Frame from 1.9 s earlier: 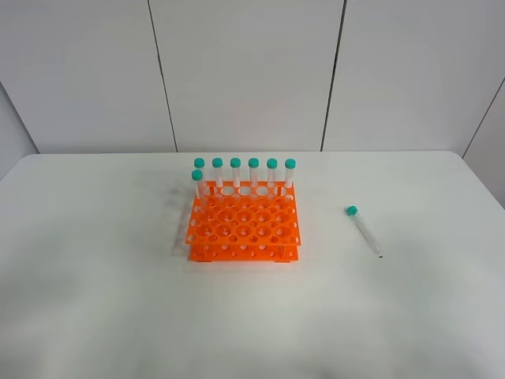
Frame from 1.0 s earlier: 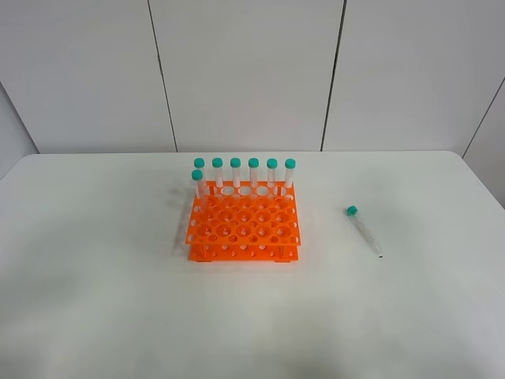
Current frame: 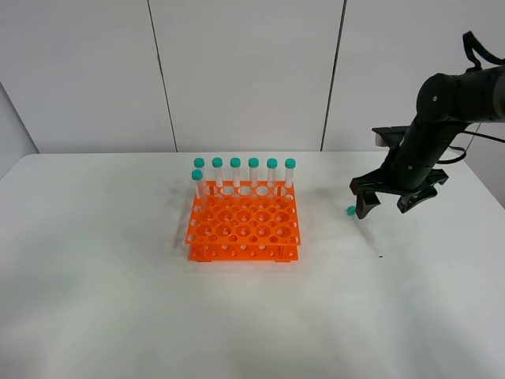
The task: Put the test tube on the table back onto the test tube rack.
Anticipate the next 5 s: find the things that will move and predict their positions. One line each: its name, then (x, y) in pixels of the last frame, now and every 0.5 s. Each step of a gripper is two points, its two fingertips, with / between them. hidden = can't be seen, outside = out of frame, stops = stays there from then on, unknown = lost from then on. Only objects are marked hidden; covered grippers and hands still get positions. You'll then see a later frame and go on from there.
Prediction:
clear test tube with teal cap: (365, 231) (365, 231) (365, 231) (365, 231) (365, 231) (365, 231) (371, 222) (386, 179) (344, 178) (302, 178) (255, 216)
right gripper: (361, 218)/(402, 212) (350, 235)/(390, 230) (349, 236)/(388, 231) (350, 236)/(387, 229) (351, 237)/(389, 229) (354, 241)/(387, 234) (371, 229)/(381, 226) (383, 191)/(395, 190) (343, 192)/(357, 200) (303, 193)/(319, 210) (254, 229)/(283, 244)

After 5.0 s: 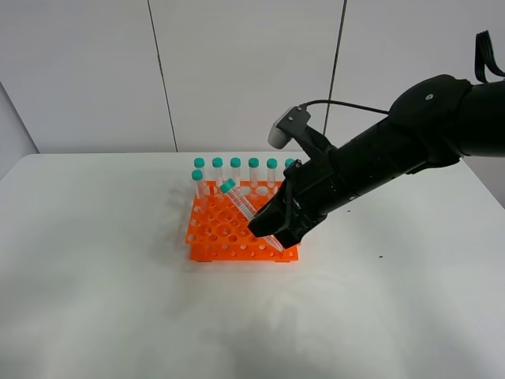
clear test tube with teal cap: (254, 216) (261, 218) (261, 213) stops
left gripper: outside outside (24, 161)/(9, 170) (96, 147)/(77, 161) (184, 144)/(161, 163) (231, 161)/(208, 180) (255, 167)/(233, 186) (256, 167)/(238, 183) (251, 170)/(241, 180) stops
right gripper: (253, 229)/(282, 243) (260, 232)/(292, 248) (260, 227)/(290, 244) (259, 222)/(288, 239) (260, 221)/(288, 238) (260, 220)/(287, 237) (259, 220)/(287, 237) (259, 221)/(286, 237) (259, 222)/(286, 237) (254, 226)/(287, 237) (273, 212)/(314, 204)

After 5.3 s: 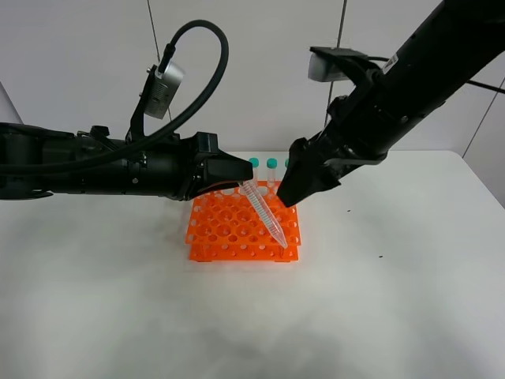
clear test tube with teal cap: (261, 210) (260, 209) (260, 209) (260, 209) (260, 209) (259, 207) (252, 196) (244, 185) (229, 172) (200, 159) (203, 161)
left gripper: (251, 171)/(241, 179) (251, 171)/(241, 179) (251, 171)/(241, 179) (251, 171)/(241, 179) (251, 171)/(241, 179) (249, 168)/(240, 177) (240, 154)/(230, 164) (231, 141)/(221, 151) (217, 127)/(206, 137) (199, 134)/(191, 129) (215, 162)/(209, 135)
right gripper: (284, 204)/(330, 185) (335, 193)/(388, 174) (410, 182)/(469, 177) (398, 188)/(457, 181) (421, 215)/(477, 211) (467, 301)/(503, 304) outside outside outside outside outside

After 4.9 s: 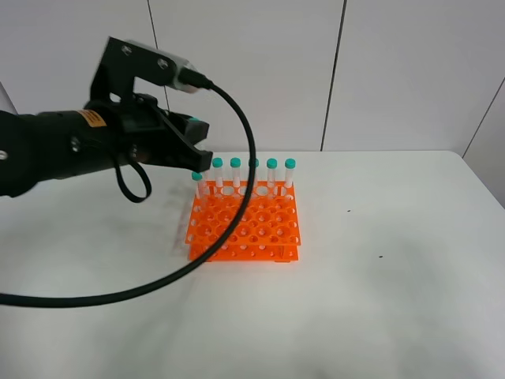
clear test tube with teal cap: (196, 159) (237, 171) (220, 159) (218, 178) (219, 185) (219, 192) (219, 197) (220, 198) stops
left gripper: (207, 160)/(202, 133) (258, 169)/(248, 149) (238, 151)/(226, 133) (236, 171)/(224, 153) (237, 177)/(225, 158) (238, 186)/(225, 165) (238, 191)/(225, 170) (239, 193)/(226, 172) (240, 193)/(227, 174) (241, 193)/(227, 175) (240, 188)/(227, 170)

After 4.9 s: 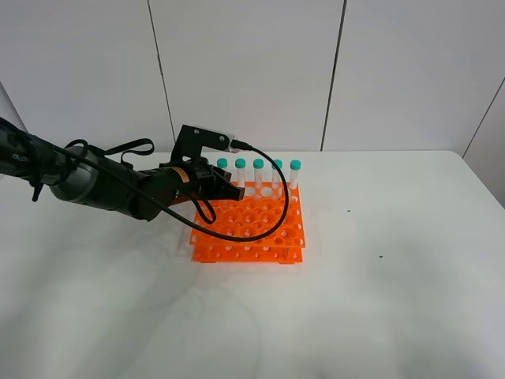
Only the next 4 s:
left gripper: (241, 193)/(227, 175) (234, 162)/(224, 145) (219, 142)/(206, 127) (176, 159)/(139, 151) (128, 185)/(82, 182) (80, 208)/(29, 211) (60, 229)/(2, 232) outside outside

